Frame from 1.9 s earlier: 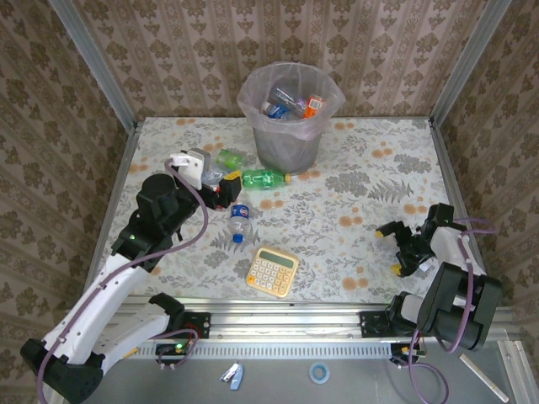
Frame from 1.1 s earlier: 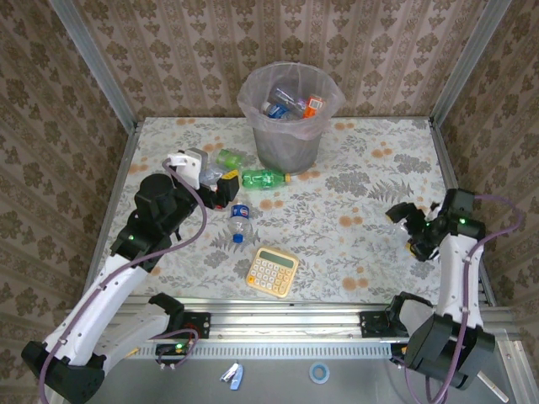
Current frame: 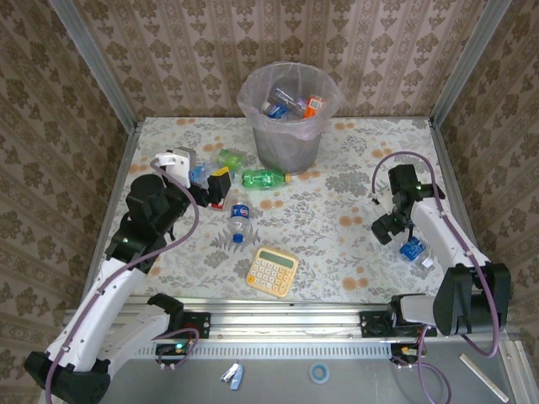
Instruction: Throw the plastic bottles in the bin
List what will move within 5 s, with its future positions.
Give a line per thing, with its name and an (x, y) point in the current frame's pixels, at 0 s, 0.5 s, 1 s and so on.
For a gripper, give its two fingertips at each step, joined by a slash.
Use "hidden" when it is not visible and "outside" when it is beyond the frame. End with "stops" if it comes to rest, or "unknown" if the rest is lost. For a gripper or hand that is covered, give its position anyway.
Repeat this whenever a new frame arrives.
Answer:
clear bottle with blue label and white cap: (403, 242) (402, 241) (401, 240) (393, 234) (374, 216) (351, 193) (328, 171) (311, 150) (300, 130) (294, 103) (288, 75)
robot's left gripper: (193, 158)/(225, 168) (190, 161)/(222, 169) (189, 162)/(221, 169) (189, 162)/(220, 169) (188, 163)/(219, 170) (182, 167)/(215, 177) (180, 180)/(212, 191) (177, 184)/(210, 197) (175, 185)/(208, 199) (173, 184)/(207, 198) (171, 184)/(205, 197)
robot's right gripper: (384, 234)/(411, 217) (383, 248)/(407, 230) (388, 243)/(406, 229) (381, 230)/(391, 222) (362, 218)/(373, 211) (339, 190)/(351, 183) (321, 156)/(335, 149) (297, 145)/(310, 132) (285, 130)/(300, 110) (275, 123)/(293, 101) (263, 93)/(281, 72)

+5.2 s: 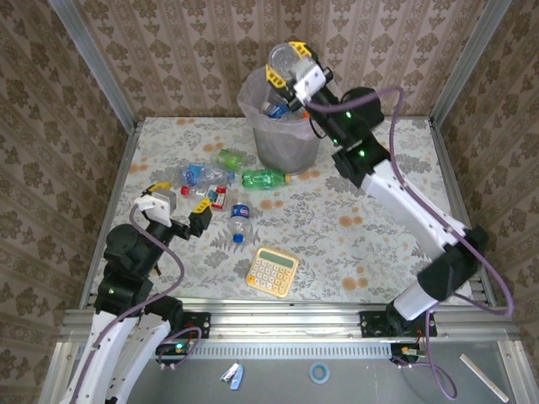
clear bottle with blue label and white cap: (286, 64) (292, 93) (296, 106) stops
robot's left gripper: (172, 184)/(206, 197) (182, 186)/(214, 199) (184, 185)/(216, 196) (196, 194)/(226, 200) (212, 196)/(241, 199) (226, 199)/(251, 201) (231, 200)/(253, 203) (236, 207)/(256, 210) (239, 207)/(255, 209) (243, 207)/(257, 209) (247, 198)/(260, 200)
robot's right gripper: (272, 63)/(289, 47) (278, 83)/(304, 65) (291, 91)/(324, 70) (295, 135)/(325, 113) (299, 166)/(327, 145) (306, 191)/(332, 170) (310, 202)/(336, 183) (311, 209)/(337, 191) (314, 214)/(340, 196) (317, 218)/(342, 200) (318, 221)/(344, 205)

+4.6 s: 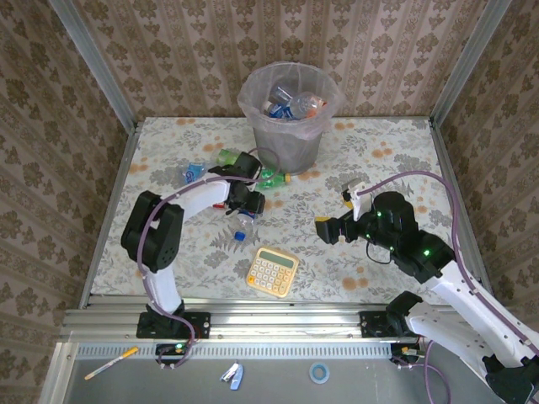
Pepsi bottle with blue cap: (245, 216) (247, 209) (244, 181) (227, 137) (215, 101) (203, 77) (193, 64) (191, 59) (192, 58) (193, 58) (191, 48)
robot's left gripper: (244, 205)/(258, 207) (247, 195)/(261, 198) (244, 162)/(257, 164) (222, 122)/(236, 124) (201, 77)/(217, 81) (191, 62)/(207, 67) (177, 47)/(195, 54) (165, 43)/(184, 50) (160, 43)/(180, 51) (176, 42)/(196, 51) (180, 39)/(201, 50)
robot's right gripper: (317, 219)/(343, 202) (318, 221)/(344, 205) (319, 221)/(345, 205) (319, 221)/(346, 205) (321, 222)/(348, 206) (324, 222)/(351, 206) stops

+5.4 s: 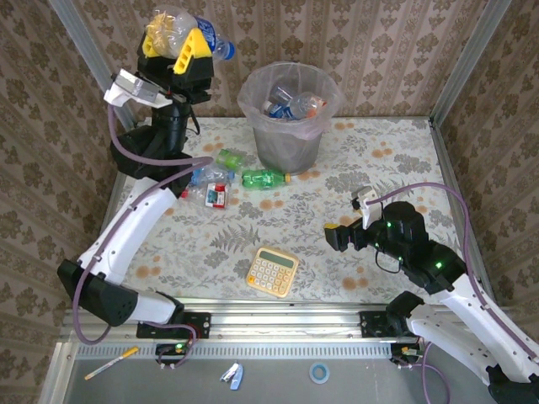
Pepsi bottle with blue cap: (188, 36) (243, 58) (269, 89) (266, 98) stops
robot's left gripper: (168, 19)/(192, 31) (223, 11)/(246, 22) (251, 47)/(283, 52) (184, 24)/(226, 29) (173, 112)/(205, 102) (178, 184)/(201, 166) (190, 203)/(209, 185) (195, 210)/(213, 192) (195, 208)/(212, 192) (201, 200)/(212, 189) (202, 199)/(210, 192)

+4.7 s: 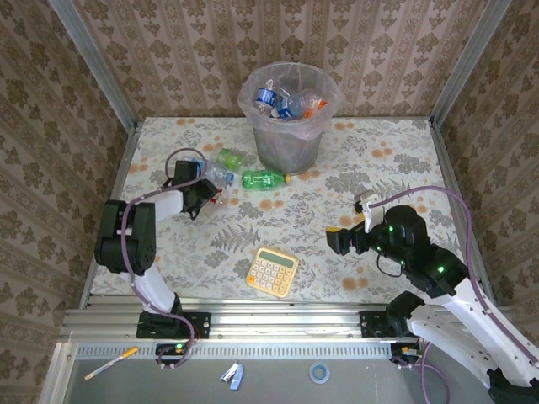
clear bottle with red cap and label: (205, 190) (203, 192) (198, 191) (189, 181) (180, 173) (168, 165) (149, 151) (132, 133) (143, 100) (215, 77) (281, 87)
robot's left gripper: (202, 200)/(211, 191) (201, 201)/(208, 195) (197, 197)/(204, 192) (189, 188)/(196, 185) (179, 181)/(186, 180) (169, 172)/(176, 172) (156, 158)/(163, 158) (134, 140)/(142, 141) (135, 105)/(143, 104) (218, 52)/(226, 53) (250, 78)/(281, 82)

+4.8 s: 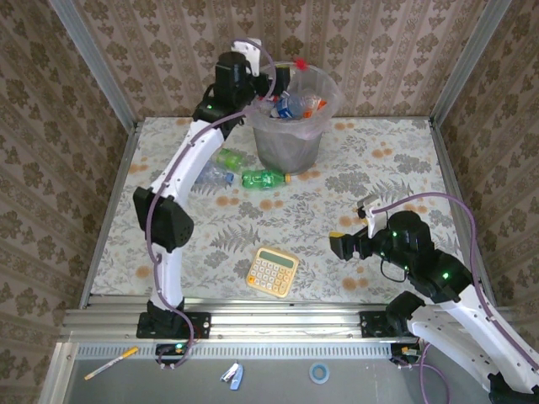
clear bottle with red cap and label: (278, 86) (286, 88) (294, 89) stops
robot's left gripper: (253, 63)/(284, 67) (209, 51)/(248, 54) (178, 83)/(216, 83) (150, 107)/(185, 97) (140, 140)/(165, 120) (162, 164)/(181, 143) (182, 179)/(197, 157) (195, 186)/(207, 164) (203, 184)/(210, 165) (204, 174)/(206, 166) (196, 173)/(198, 168)

